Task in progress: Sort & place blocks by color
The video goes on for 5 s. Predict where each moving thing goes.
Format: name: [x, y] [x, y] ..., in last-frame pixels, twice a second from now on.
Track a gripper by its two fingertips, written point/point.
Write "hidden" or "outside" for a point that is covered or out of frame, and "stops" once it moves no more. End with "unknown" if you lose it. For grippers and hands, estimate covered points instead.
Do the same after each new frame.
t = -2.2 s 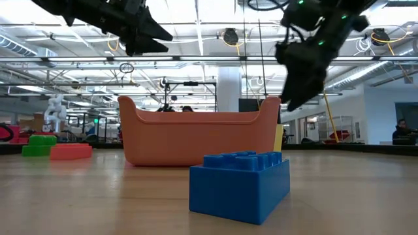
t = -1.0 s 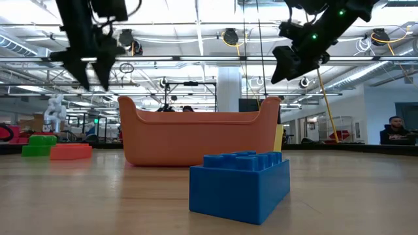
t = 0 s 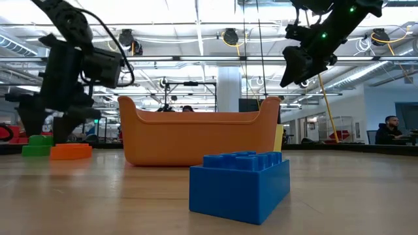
green stepped block: [40, 146] [42, 146] [108, 99] [197, 71] [215, 94] hidden hidden hidden hidden hidden hidden
robot's left gripper: [34, 144]/[56, 150] [50, 149]/[60, 152] [116, 104]/[123, 104] [199, 76]/[204, 74] [222, 102]/[228, 100] [222, 104]/[230, 102] [215, 75]/[225, 69] [190, 56]/[195, 51] [170, 77]/[175, 70] [101, 105]/[110, 99] [80, 119]/[92, 119]
robot's right gripper: [283, 86]/[296, 84] [282, 86]/[295, 83] [282, 86]/[295, 83] [280, 84]/[293, 82] [284, 87]/[297, 83] [284, 87]/[297, 83] [285, 89]/[297, 84] [274, 88]/[286, 89] [285, 96]/[293, 98] [286, 96]/[297, 95] [287, 98]/[298, 95]

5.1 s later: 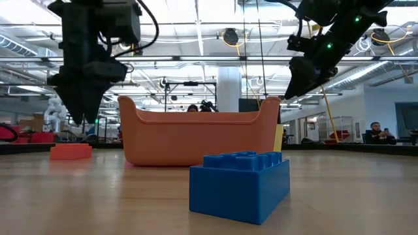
orange block: [71, 151] [71, 151] [71, 151] [79, 152] [72, 152] [56, 152] [59, 149] [73, 132] [87, 115] [120, 96] [170, 78]
robot's left gripper: [79, 123]/[91, 123] [70, 132]/[83, 133] [66, 135]/[83, 138] [68, 142]/[96, 141] [33, 135]/[57, 144] [63, 124]/[92, 125] [48, 138]/[75, 145] [48, 150]/[68, 159] [48, 147]/[54, 150] [151, 72]/[156, 64] [169, 98]/[170, 95]
robot's right gripper: [287, 99]/[298, 96] [288, 104]/[297, 100] [284, 102]/[293, 97] [289, 106]/[297, 102] [289, 106]/[297, 102] [289, 106]/[297, 102] [289, 106]/[297, 102] [294, 109]/[302, 105] stops

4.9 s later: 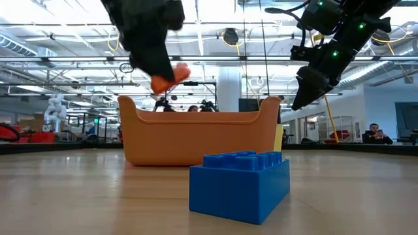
robot's left gripper: [169, 88]/[171, 83] [180, 93]/[181, 87] [187, 58]/[191, 52] [155, 60]/[157, 48] [68, 65]/[65, 49] outside outside outside outside [6, 148]/outside [150, 88]/[155, 89]
robot's right gripper: [294, 109]/[303, 105] [294, 109]/[303, 106] [302, 93]/[305, 102] [306, 103]/[305, 110] [283, 101]/[288, 105] [281, 99]/[286, 102] [284, 99]/[288, 104] [284, 99]/[288, 104] [285, 100]/[288, 104] [289, 105]/[292, 108] [290, 105]/[293, 109]

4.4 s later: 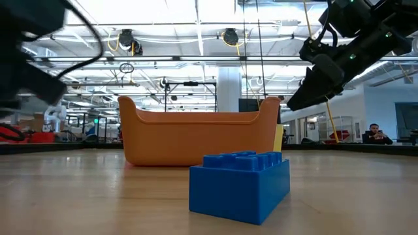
robot's left gripper: outside [130, 91]/[133, 93] [159, 101]/[165, 101] [162, 114]/[177, 114] [164, 80]/[174, 78] [186, 64]/[194, 54] [173, 60]/[179, 48] [173, 57]/[177, 44] [168, 37]/[168, 20] stops
robot's right gripper: [289, 105]/[292, 109] [290, 105]/[293, 109] [289, 108]/[293, 111] [289, 109]/[293, 111] [293, 119]/[298, 120] [291, 95]/[294, 101] [318, 74]/[315, 81] outside outside outside outside

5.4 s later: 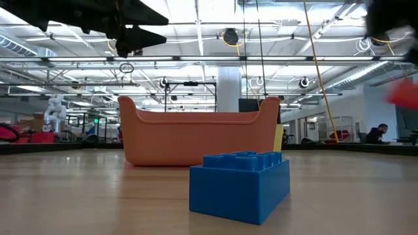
red block: [408, 95] [300, 90] [235, 87] hidden hidden hidden hidden hidden hidden hidden hidden
green block: hidden hidden hidden hidden hidden hidden hidden hidden hidden [415, 116] [313, 99]
robot's right gripper: outside [264, 63]/[262, 71] [243, 107]/[241, 110] [236, 101]/[235, 109] [259, 31]/[256, 51] outside outside outside outside outside [272, 92]/[275, 92]

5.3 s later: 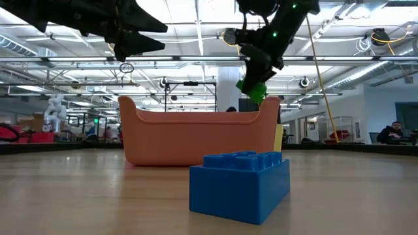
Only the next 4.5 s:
green block: [252, 89] [250, 102] hidden hidden hidden hidden hidden hidden hidden hidden
robot's left gripper: [165, 46]/[167, 30] [165, 46]/[167, 31] [165, 46]/[167, 31] [163, 50]/[165, 35] [162, 52]/[165, 37] [154, 71]/[159, 55] [150, 75]/[156, 59] [150, 76]/[156, 59] [150, 76]/[157, 58] [147, 81]/[154, 63]
robot's right gripper: [246, 94]/[250, 94] [241, 104]/[246, 104] [243, 108]/[250, 108] [239, 53]/[244, 60] [277, 5]/[262, 24] [285, 1]/[245, 25] [273, 10]/[223, 37] outside outside outside/[260, 8]

